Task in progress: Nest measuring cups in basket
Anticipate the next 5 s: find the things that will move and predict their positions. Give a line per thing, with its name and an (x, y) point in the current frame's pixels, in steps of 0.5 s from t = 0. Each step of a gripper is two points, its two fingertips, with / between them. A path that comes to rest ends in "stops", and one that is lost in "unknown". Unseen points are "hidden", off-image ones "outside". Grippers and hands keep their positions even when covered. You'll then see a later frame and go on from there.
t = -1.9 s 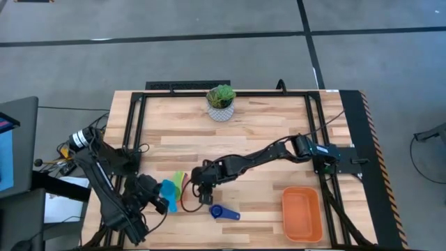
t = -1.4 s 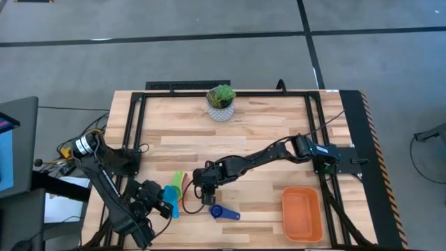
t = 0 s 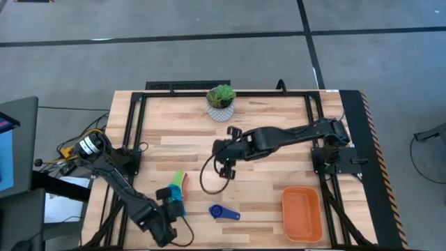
light blue measuring cup: (176, 197) (177, 193) (179, 188) (178, 186) (178, 186) (178, 186) (177, 187) (178, 190) (174, 200) (167, 210) (166, 210)
green measuring cup: (176, 188) hidden hidden hidden (176, 188) (176, 188) (176, 188) (176, 191) (174, 201) (168, 210) (168, 209)
yellow measuring cup: (176, 189) hidden hidden hidden (176, 189) (176, 189) (176, 189) (177, 192) (174, 201) (169, 210) (168, 209)
robot's left gripper: (178, 211)/(178, 212) (189, 201)/(189, 202) (188, 185)/(188, 185) (178, 172)/(178, 172) (161, 167)/(161, 167) (168, 168)/(168, 168) (176, 171)/(176, 171) (183, 176)/(183, 176) (187, 193)/(187, 193) (178, 208)/(178, 208) (166, 199)/(166, 199)
robot's right gripper: (220, 158)/(221, 152) (222, 150)/(224, 144) (225, 152)/(227, 146) (225, 157)/(227, 152) (211, 170)/(212, 165) (194, 182)/(195, 177) (190, 177)/(191, 173) (191, 176)/(192, 172) (201, 172)/(201, 167) (202, 170)/(203, 164) (204, 170)/(205, 165)

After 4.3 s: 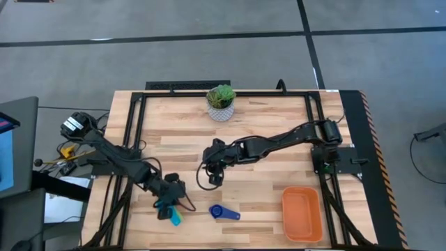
robot's left gripper: (180, 204)/(180, 204) (176, 204)/(176, 204) (151, 205)/(151, 205) (145, 212)/(145, 212) (154, 205)/(154, 205) (166, 194)/(166, 194) (165, 193)/(165, 193) (160, 206)/(161, 208) (158, 208)/(163, 217) (160, 207)/(164, 217) (162, 205)/(167, 215)
robot's right gripper: (202, 169)/(203, 164) (203, 170)/(204, 165) (204, 172)/(205, 167) (204, 172)/(205, 166) (204, 172)/(205, 167) (205, 172)/(206, 167) (216, 181)/(216, 175) (220, 199)/(220, 193) (216, 201)/(216, 194) (213, 192)/(214, 186) (223, 190)/(224, 186)

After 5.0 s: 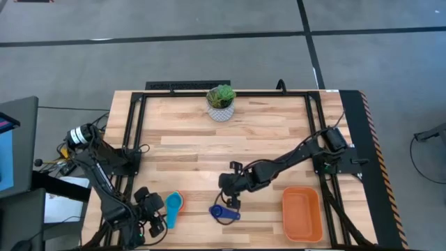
light blue measuring cup: (173, 208) (180, 198) (186, 190) stops
green measuring cup: (173, 208) (179, 198) (185, 191) stops
yellow measuring cup: (173, 207) (179, 199) (184, 192) stops
orange measuring cup: (174, 206) (181, 197) (186, 190) stops
dark blue measuring cup: (223, 213) (223, 213) (223, 213) (223, 213) (224, 213) (222, 210) (215, 202) (207, 194) (203, 177) (200, 171) (199, 171)
robot's left gripper: (162, 205)/(167, 215) (170, 195)/(175, 206) (179, 185)/(183, 195) (183, 189)/(188, 200) (188, 189)/(194, 199) (192, 181)/(197, 191) (192, 180)/(197, 190) (184, 179)/(190, 189) (185, 177)/(192, 187) (189, 172)/(196, 181) (193, 175)/(199, 186)
robot's right gripper: (223, 190)/(224, 186) (225, 191)/(226, 186) (222, 195)/(223, 190) (217, 205)/(217, 193) (216, 208)/(216, 195) (214, 212)/(214, 201) (213, 205)/(213, 203) (202, 190)/(202, 189) (201, 168)/(202, 166) (198, 159)/(199, 158) (198, 160)/(199, 158)

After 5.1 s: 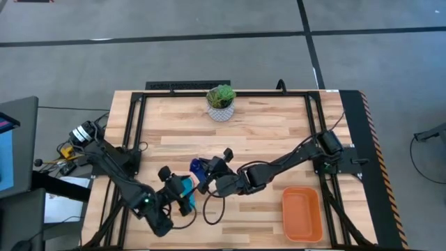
dark blue measuring cup: (199, 172) (197, 178) (194, 185) (192, 189) (183, 184) (182, 190) (182, 193) (184, 193) (185, 192) stops
robot's left gripper: (193, 176)/(198, 187) (190, 180)/(196, 192) (198, 188)/(202, 201) (200, 190)/(200, 190) (191, 187)/(191, 187) (185, 198)/(185, 198) (186, 202)/(186, 202) (185, 204)/(185, 204) (187, 201)/(187, 202) (184, 198)/(186, 199) (169, 202)/(170, 204)
robot's right gripper: (198, 161)/(199, 159) (194, 171)/(195, 169) (193, 176)/(194, 174) (194, 179)/(195, 177) (193, 196)/(195, 186) (194, 200)/(198, 184) (194, 200)/(198, 184) (194, 198)/(198, 183) (195, 200)/(199, 184) (196, 200)/(200, 184) (202, 193)/(206, 180)

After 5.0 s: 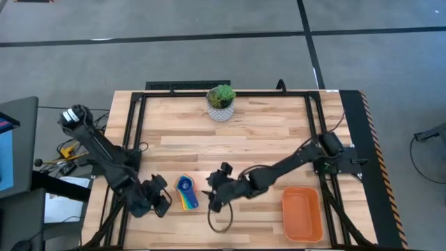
light blue measuring cup: (186, 190) (186, 190) (187, 188) (190, 184) (192, 179) (193, 177) (193, 176) (192, 174) (193, 172) stops
green measuring cup: (185, 191) (185, 191) (186, 189) (188, 185) (191, 181) (192, 179) (192, 177) (192, 176) (192, 173) stops
yellow measuring cup: (184, 192) (184, 192) (185, 190) (187, 186) (190, 182) (190, 180) (191, 179) (191, 177) (192, 174) (193, 171) (193, 170)
orange measuring cup: (186, 190) (186, 190) (187, 188) (189, 185) (191, 182) (191, 180) (191, 179) (192, 177) (192, 174) stops
dark blue measuring cup: (187, 191) (188, 191) (190, 188) (192, 184) (195, 178) (195, 176) (195, 175) (194, 174) (195, 171) stops
robot's left gripper: (169, 202)/(170, 204) (178, 202)/(179, 204) (184, 198)/(186, 200) (191, 194)/(192, 196) (193, 189)/(194, 190) (195, 189)/(196, 191) (194, 187)/(195, 188) (195, 181)/(196, 183) (195, 180)/(196, 182) (197, 175)/(198, 177) (196, 172)/(197, 174)
robot's right gripper: (202, 193)/(206, 180) (202, 186)/(207, 176) (199, 191)/(204, 180) (201, 189)/(205, 178) (199, 193)/(202, 181) (206, 177)/(209, 165) (206, 170)/(211, 160) (202, 179)/(205, 168) (204, 175)/(207, 163) (209, 178)/(213, 162) (206, 181)/(208, 162)

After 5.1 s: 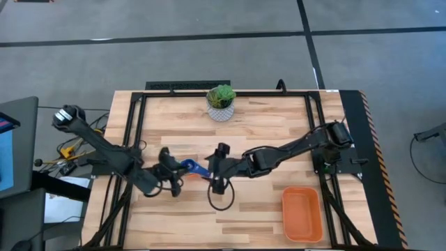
robot's left gripper: (192, 167)/(193, 169) (177, 144)/(179, 146) (173, 140)/(175, 142) (173, 140)/(174, 142) (173, 140)/(174, 142) stops
robot's right gripper: (202, 177)/(205, 158) (201, 160)/(208, 144) (194, 171)/(199, 155) (198, 168)/(202, 151) (206, 172)/(211, 156) (204, 171)/(210, 157) (202, 176)/(207, 160) (199, 176)/(205, 160) stops

